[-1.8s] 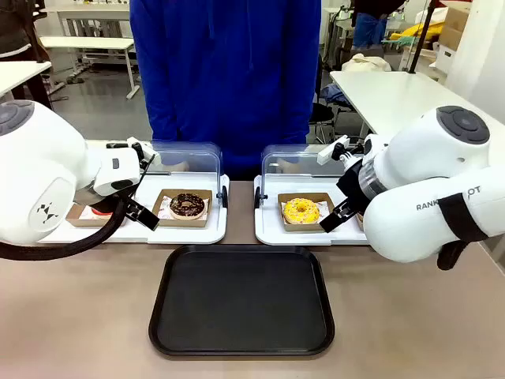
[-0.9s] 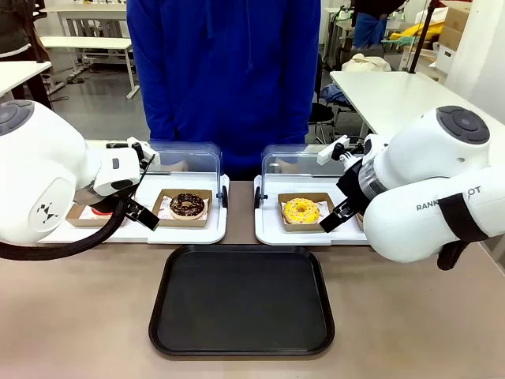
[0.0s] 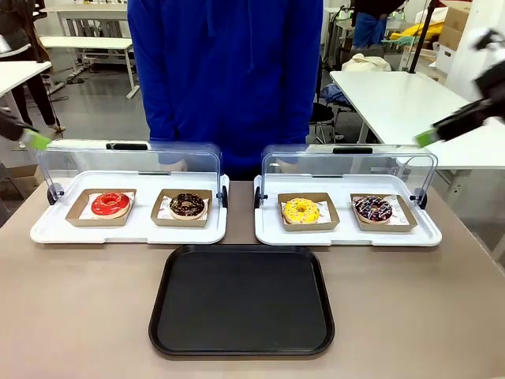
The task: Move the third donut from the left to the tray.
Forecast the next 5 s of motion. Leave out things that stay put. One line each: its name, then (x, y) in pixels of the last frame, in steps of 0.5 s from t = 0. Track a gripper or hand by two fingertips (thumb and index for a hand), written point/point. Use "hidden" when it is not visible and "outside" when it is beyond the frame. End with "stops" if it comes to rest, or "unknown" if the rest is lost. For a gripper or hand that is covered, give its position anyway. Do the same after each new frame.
robot's left gripper: (64, 153)/(53, 142) outside outside stops
robot's right gripper: (426, 133)/(408, 144) (500, 127)/(503, 138) outside outside stops

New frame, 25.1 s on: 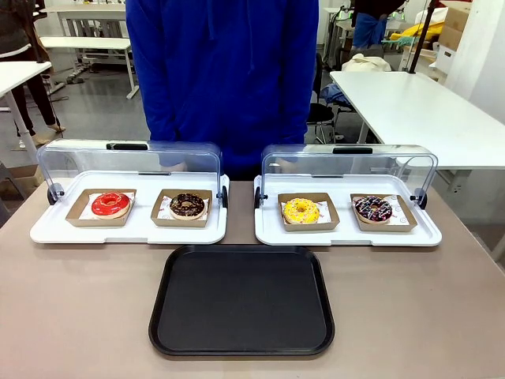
hand on the right: (280, 173)/(286, 183) (280, 173)/(286, 183) (281, 173)/(286, 183) (281, 173)/(286, 183) (281, 173)/(286, 183) (281, 173)/(287, 183) (286, 158)/(291, 170) (304, 107)/(306, 126) (299, 130)/(302, 147) (296, 135)/(300, 152) (297, 136)/(300, 152)

